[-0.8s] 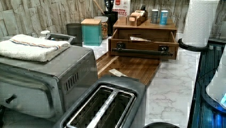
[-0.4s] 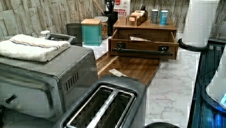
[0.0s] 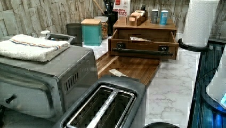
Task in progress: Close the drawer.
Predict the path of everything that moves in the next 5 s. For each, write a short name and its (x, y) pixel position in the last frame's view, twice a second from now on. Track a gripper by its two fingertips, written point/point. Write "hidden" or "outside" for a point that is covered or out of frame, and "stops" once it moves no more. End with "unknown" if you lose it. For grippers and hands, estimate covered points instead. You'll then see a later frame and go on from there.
wooden drawer with black handle: (143, 43) (143, 43) (143, 43) (143, 43) (143, 43) (143, 43) (143, 43) (143, 42) (144, 40) (144, 38) (144, 36)
black robot gripper: (109, 12)/(110, 11) (110, 26)/(111, 25) (110, 36)/(111, 35) (113, 45)/(114, 43) (122, 58)/(123, 56) (139, 65)/(139, 63) (144, 60)/(145, 58) (144, 57)/(144, 56) (142, 56)/(142, 54) (140, 52)/(141, 51) (138, 49)/(138, 47)

